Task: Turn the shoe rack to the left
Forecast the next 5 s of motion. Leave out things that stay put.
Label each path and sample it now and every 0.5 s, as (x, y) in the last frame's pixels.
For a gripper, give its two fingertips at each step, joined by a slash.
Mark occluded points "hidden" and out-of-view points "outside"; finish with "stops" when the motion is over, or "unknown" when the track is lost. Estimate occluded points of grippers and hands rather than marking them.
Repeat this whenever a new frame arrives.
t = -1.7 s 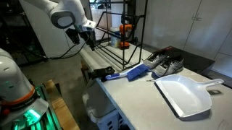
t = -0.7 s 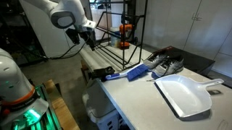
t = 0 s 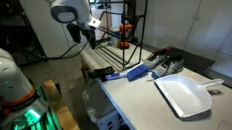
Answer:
gripper: (93, 49)/(88, 42) (92, 42)/(89, 32) (85, 16)/(88, 6) (82, 4)/outside (83, 0)/outside outside (89, 1)/outside (94, 2)/outside (97, 5)/outside (101, 8)/(109, 4) (105, 6)/(108, 5)

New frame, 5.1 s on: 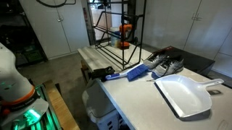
black metal shoe rack: (116, 27) (116, 27) (116, 27) (115, 26) (112, 26) (111, 26) (113, 25) (113, 25) (112, 24) (109, 24) (108, 23)
gripper: (106, 5)/(107, 5) (107, 5)/(108, 5) (109, 5)/(110, 4) (110, 5)/(111, 4) (110, 5)/(110, 4) (110, 5)/(110, 4) (112, 4)/(113, 3) (117, 2)/(117, 1) (116, 3)/(116, 1) (114, 4)/(114, 3) (114, 4)/(114, 3)

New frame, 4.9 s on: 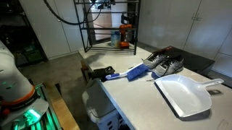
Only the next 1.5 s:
gripper: (114, 4)/(114, 3) (113, 6)/(113, 2) (113, 5)/outside (115, 1)/outside

